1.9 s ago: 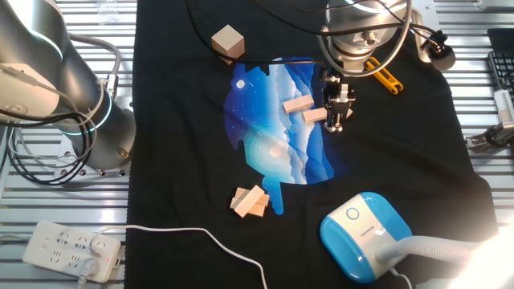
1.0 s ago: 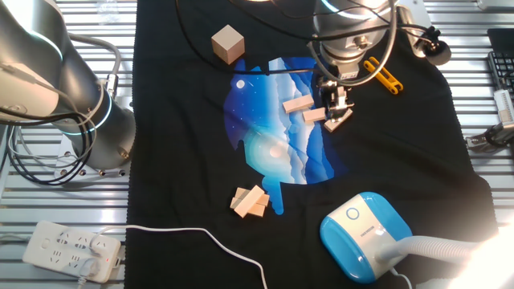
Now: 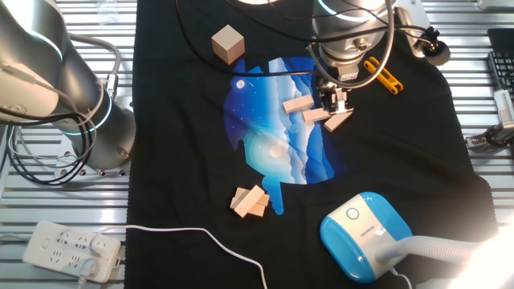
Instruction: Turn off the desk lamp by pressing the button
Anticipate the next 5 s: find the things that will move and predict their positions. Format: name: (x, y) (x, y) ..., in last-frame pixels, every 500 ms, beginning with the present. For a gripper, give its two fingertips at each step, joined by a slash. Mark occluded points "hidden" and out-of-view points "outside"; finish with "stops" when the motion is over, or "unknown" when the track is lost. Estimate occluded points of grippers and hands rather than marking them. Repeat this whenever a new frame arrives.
gripper: (327, 107)/(327, 107) (327, 125)/(327, 125) (324, 135)/(324, 135) (321, 144)/(321, 144) (320, 146)/(320, 146) (320, 146)/(320, 146) (321, 146)/(321, 146) (319, 147)/(319, 147) (320, 147)/(320, 147) (333, 167)/(333, 167) (341, 174)/(341, 174)

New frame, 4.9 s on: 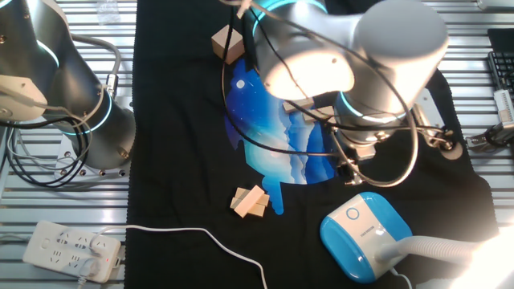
gripper: (341, 172)/(341, 172) (344, 177)/(344, 177) (346, 183)/(346, 183) (348, 189)/(348, 189) (345, 196)/(345, 196) (347, 198)/(347, 198) stops

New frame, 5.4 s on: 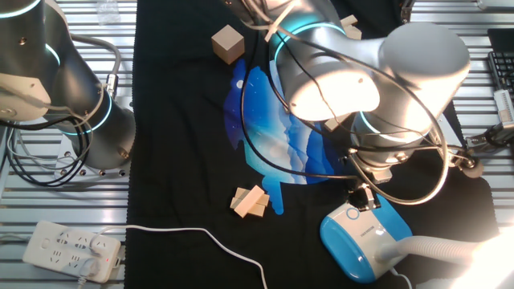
gripper: (350, 200)/(350, 200) (351, 204)/(351, 204) (351, 207)/(351, 207) (349, 208)/(349, 208) (350, 209)/(350, 209) (353, 212)/(353, 212) stops

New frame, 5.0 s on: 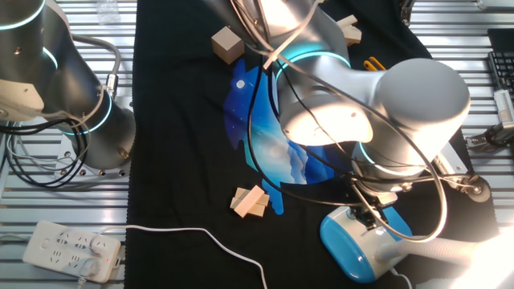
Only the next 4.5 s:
gripper: (356, 213)/(356, 213) (356, 213)/(356, 213) (355, 213)/(355, 213) (355, 213)/(355, 213) (354, 214)/(354, 214) (355, 208)/(355, 208) (355, 205)/(355, 205) (355, 194)/(355, 194) (353, 172)/(353, 172) (350, 164)/(350, 164)

